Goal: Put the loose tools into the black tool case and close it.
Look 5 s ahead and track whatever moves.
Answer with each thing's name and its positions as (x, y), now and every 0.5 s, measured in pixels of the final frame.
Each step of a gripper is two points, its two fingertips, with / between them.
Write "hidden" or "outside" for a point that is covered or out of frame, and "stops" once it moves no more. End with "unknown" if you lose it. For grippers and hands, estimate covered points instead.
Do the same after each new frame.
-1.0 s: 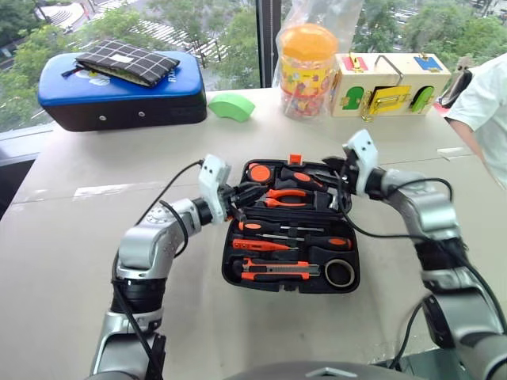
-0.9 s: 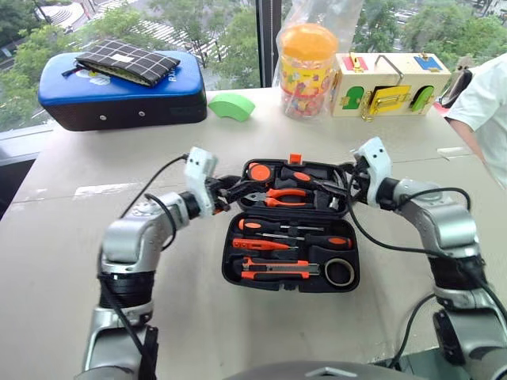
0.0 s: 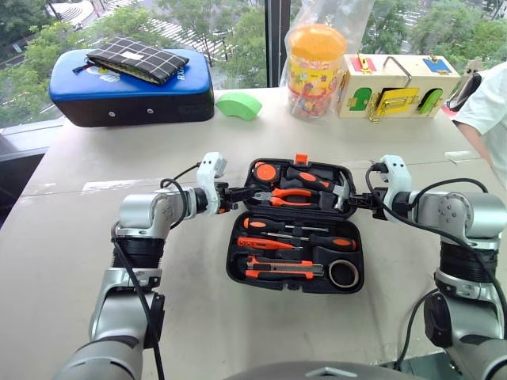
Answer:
black tool case: (296, 226) (301, 207) (300, 195) (300, 219) (296, 233) (295, 217) (293, 205) stops
left gripper: (265, 188)/(257, 190) (250, 181)/(248, 179) (246, 174)/(242, 169) (237, 200)/(234, 191) (217, 232)/(215, 228) (246, 226)/(246, 223) (269, 215)/(268, 211) (275, 215)/(273, 211) stops
right gripper: (345, 202)/(345, 198) (344, 181)/(346, 179) (352, 176)/(356, 171) (357, 215)/(360, 210) (334, 278)/(335, 273) (340, 228)/(342, 224) (334, 211)/(337, 206) (316, 231)/(319, 227) (311, 226)/(313, 222) (302, 217)/(304, 213) (303, 225)/(305, 222)

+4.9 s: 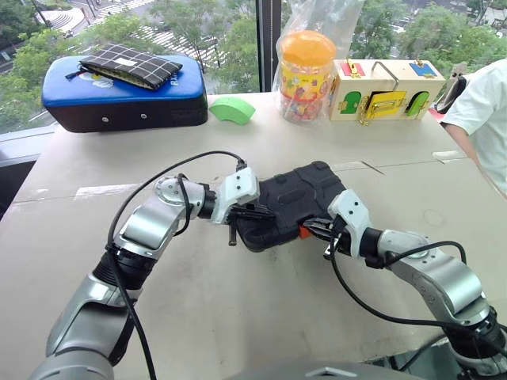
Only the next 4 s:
black tool case: (292, 205) (292, 205) (292, 205) (292, 205) (292, 205) (292, 205) (292, 205) (281, 202) (283, 202)
right gripper: (303, 225)/(305, 222) (303, 226)/(306, 222) (308, 234)/(311, 231) (311, 242)/(314, 239) (308, 241)/(310, 237) (304, 239)/(307, 236) (303, 237)/(306, 234) (298, 202)/(301, 199) (303, 195)/(307, 191)

